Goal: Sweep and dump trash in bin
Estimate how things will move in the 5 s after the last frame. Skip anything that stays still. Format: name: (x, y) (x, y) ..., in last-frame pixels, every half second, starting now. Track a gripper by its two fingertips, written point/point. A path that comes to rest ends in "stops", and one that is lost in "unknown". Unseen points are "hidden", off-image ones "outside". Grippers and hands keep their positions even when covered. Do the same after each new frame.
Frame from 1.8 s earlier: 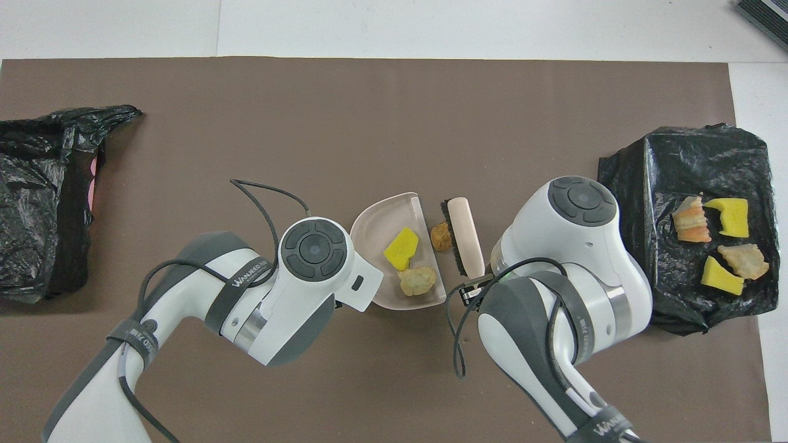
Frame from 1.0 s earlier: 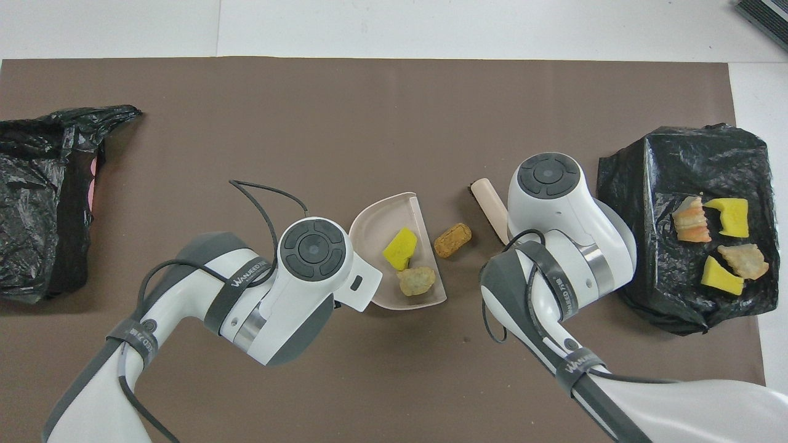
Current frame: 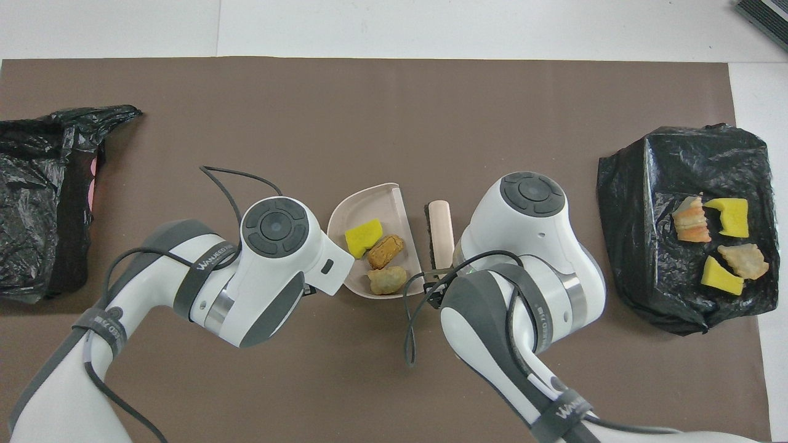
beige dustpan: (357, 246) (257, 214) (140, 182) (22, 159) (2, 170) hidden hidden hidden hidden (4, 169) (64, 164)
beige hand brush: (446, 278) (431, 324) (418, 360) (417, 367) stops
yellow sponge piece: (363, 236) (266, 204) (152, 171) (31, 146) hidden hidden hidden hidden hidden hidden hidden
brown nugget: (385, 251) (287, 223) (173, 192) (45, 171) (1, 182) hidden hidden (32, 192) stops
pale food scrap: (388, 281) (285, 255) (169, 226) (43, 206) (0, 212) hidden hidden (10, 242) stops
robot's left gripper: (304, 266)/(300, 251) (224, 230)/(222, 213) (59, 196)/(57, 177) outside outside outside outside outside outside outside outside
robot's right gripper: (459, 306)/(446, 308) (468, 340)/(454, 340) (425, 394)/(411, 395) (426, 394)/(413, 394) (427, 397)/(414, 397) (433, 382)/(392, 382) (476, 302)/(427, 299) (547, 240)/(495, 234) (649, 209)/(588, 204) (720, 225)/(652, 217) outside/(721, 242)

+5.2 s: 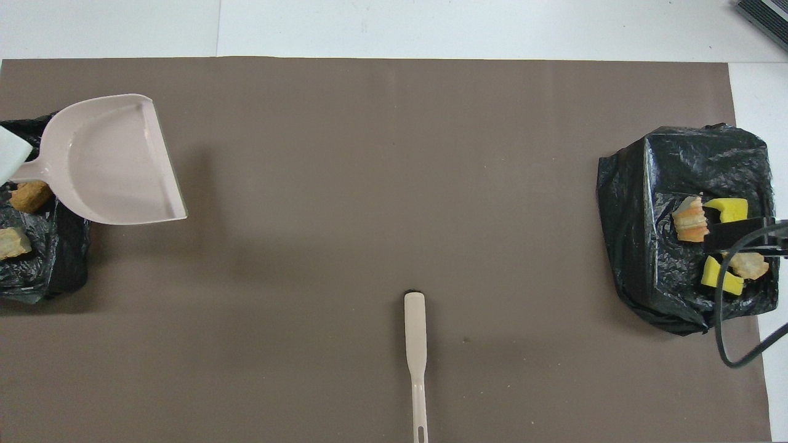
beige dustpan: (92, 162) (218, 145) (335, 174) (397, 177) (408, 179) stops
robot's left gripper: (6, 187)/(1, 168) (161, 195)/(147, 181) (317, 218)/(300, 212) (397, 220)/(381, 218) (413, 217)/(398, 216) (425, 218)/(386, 217) (342, 183)/(288, 179) (208, 178)/(140, 168) (106, 220)/(28, 207) (92, 223)/(14, 210) (68, 221)/outside
robot's right gripper: (786, 247)/(711, 242) outside/(721, 240) outside/(733, 237) outside/(732, 237) outside/(732, 237) outside/(732, 237) outside/(732, 237) outside/(723, 241) outside/(729, 240) outside/(736, 240) outside/(736, 240)

